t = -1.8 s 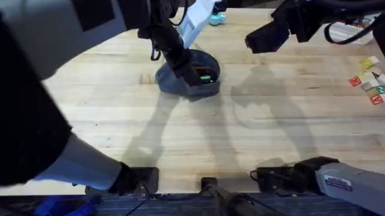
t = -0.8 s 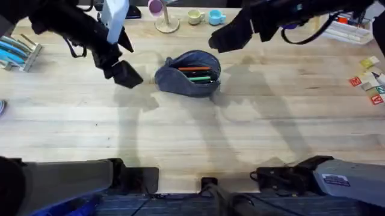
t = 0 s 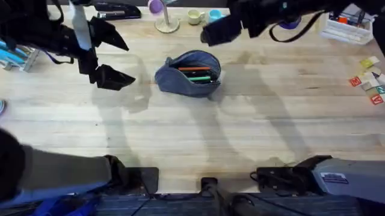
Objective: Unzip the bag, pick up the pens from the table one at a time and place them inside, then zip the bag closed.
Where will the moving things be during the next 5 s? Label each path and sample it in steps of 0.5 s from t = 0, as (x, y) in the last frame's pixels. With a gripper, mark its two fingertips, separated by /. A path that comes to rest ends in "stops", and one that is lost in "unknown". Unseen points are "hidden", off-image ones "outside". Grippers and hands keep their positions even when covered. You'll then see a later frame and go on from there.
robot's left gripper: (130, 49)/(137, 76) (142, 55)/(146, 77) stops
robot's right gripper: (202, 36)/(223, 22) (177, 23)/(201, 11) (165, 36)/(188, 23) (152, 47)/(177, 39) (153, 48)/(182, 41) (155, 48)/(185, 40) (153, 55)/(180, 46) (154, 63)/(179, 54) (163, 61)/(172, 58) (167, 59)/(168, 59) (166, 53)/(166, 53)

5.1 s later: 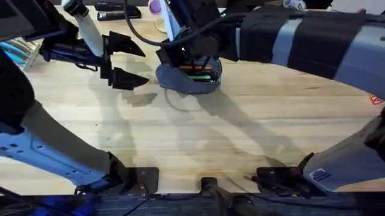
robot's left gripper: (145, 55)/(149, 77) (164, 50)/(166, 73) (169, 59)/(170, 65) (171, 61)/(171, 61) (174, 60)/(174, 60) (172, 62)/(172, 62) (172, 62)/(172, 62) (172, 62)/(172, 62) (170, 51)/(173, 70) (160, 51)/(164, 69) (144, 42)/(148, 64)
robot's right gripper: (166, 53)/(166, 53) (166, 53)/(166, 53) (166, 53)/(166, 53) (180, 49)/(181, 49) (197, 45)/(197, 45) (232, 37)/(232, 37) (203, 42)/(226, 41) (182, 46)/(206, 43) (181, 46)/(206, 43) (182, 56)/(208, 51) (182, 59)/(207, 55)

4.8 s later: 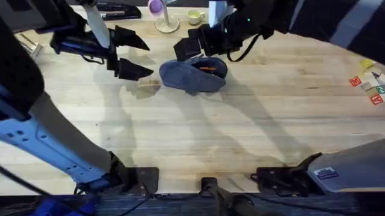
robot's left gripper: (150, 49)/(154, 69) (137, 38)/(143, 61) (137, 38)/(143, 62) (137, 38)/(143, 62) (137, 38)/(143, 62) (138, 39)/(143, 62) (149, 43)/(153, 65) (169, 49)/(170, 69) (175, 60)/(175, 60) stops
robot's right gripper: (182, 57)/(207, 52) (181, 58)/(206, 53) (178, 62)/(202, 57) (188, 58)/(198, 57) (193, 57)/(193, 57) (192, 51)/(192, 51) (191, 49)/(191, 49) (187, 51)/(187, 51) (192, 54)/(192, 54) (228, 61)/(228, 61) (235, 75)/(235, 75)

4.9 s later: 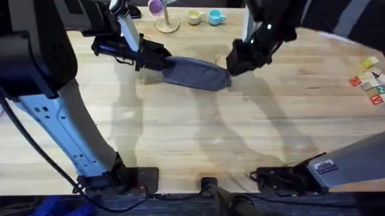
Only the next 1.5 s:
robot's left gripper: (175, 61)/(175, 61) (176, 62)/(176, 62) (176, 62)/(176, 62) (174, 52)/(175, 71)
robot's right gripper: (235, 71)/(235, 71) (248, 79)/(248, 79) (234, 39)/(263, 44) (227, 36)/(257, 38)

